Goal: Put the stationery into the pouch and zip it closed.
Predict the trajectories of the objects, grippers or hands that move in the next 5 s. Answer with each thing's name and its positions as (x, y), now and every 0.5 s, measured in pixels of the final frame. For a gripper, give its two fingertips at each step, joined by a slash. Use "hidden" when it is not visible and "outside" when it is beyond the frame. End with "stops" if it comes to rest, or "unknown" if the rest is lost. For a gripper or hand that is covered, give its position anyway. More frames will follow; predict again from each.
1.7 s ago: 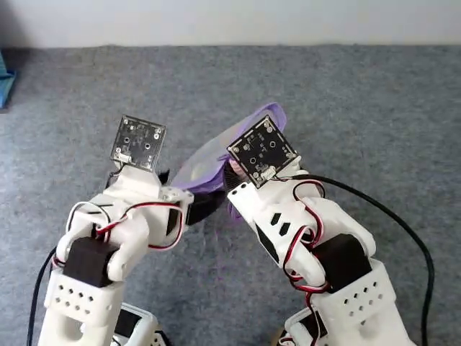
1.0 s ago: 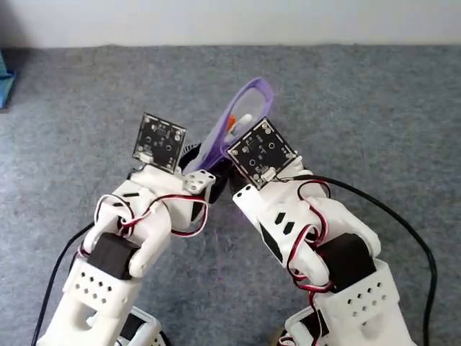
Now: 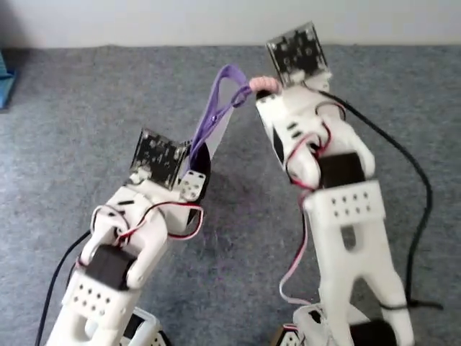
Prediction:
translucent purple zipper pouch: (212, 125) (196, 143) (192, 147) (191, 148) (187, 146) (183, 146) (183, 148) (186, 148) (189, 149) (186, 150) (184, 150)
left gripper: (198, 140)/(205, 142) (181, 166)/(189, 168) (176, 172)/(185, 174) (173, 173)/(183, 174) (170, 172)/(180, 173) (167, 172)/(177, 173) (169, 173)/(179, 174) (171, 174)/(181, 176) (174, 175)/(183, 177) (172, 176)/(181, 178) (169, 177)/(179, 178)
right gripper: (269, 87)/(260, 91) (284, 48)/(276, 51) (266, 70)/(258, 74) (239, 109)/(231, 114) (217, 132)/(210, 137) (205, 136)/(198, 141) (203, 137)/(196, 143) (218, 125)/(211, 131) (233, 112)/(226, 118) (215, 132)/(208, 138) (201, 146)/(194, 152)

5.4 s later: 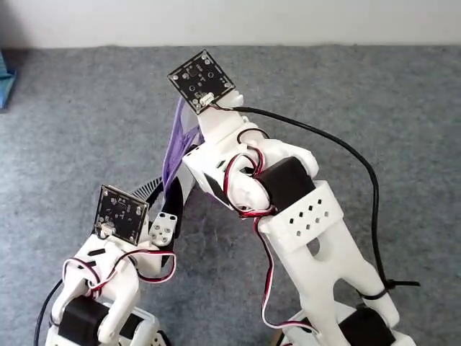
translucent purple zipper pouch: (184, 149) (182, 149) (181, 149) (184, 144) (184, 141) (205, 133) (222, 127) (233, 129) (234, 141) (236, 153) (236, 155)
left gripper: (166, 176)/(176, 177) (166, 176)/(176, 176) (165, 175)/(175, 176) (171, 174)/(180, 176) (169, 172)/(179, 174) (167, 183)/(194, 191) (124, 182)/(173, 187) (105, 187)/(158, 188) (121, 199)/(152, 198) (137, 211)/(146, 208) (148, 218)/(153, 217)
right gripper: (204, 137)/(196, 143) (202, 134)/(194, 141) (200, 131)/(192, 138) (220, 89)/(212, 94) (225, 55)/(217, 61) (270, 65)/(260, 69) (298, 97)/(284, 99) (318, 131)/(302, 132) (325, 169)/(310, 170) (332, 207)/(319, 207) (330, 224)/(321, 223)

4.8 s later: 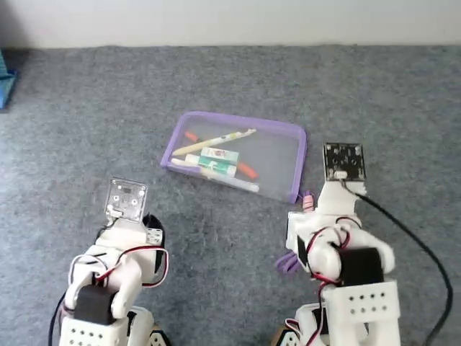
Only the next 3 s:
left gripper: (145, 216)/(150, 213) (150, 222)/(156, 221) stops
right gripper: (330, 217)/(319, 217) (328, 231)/(320, 231) (325, 240)/(317, 240) (325, 244)/(317, 244) stops

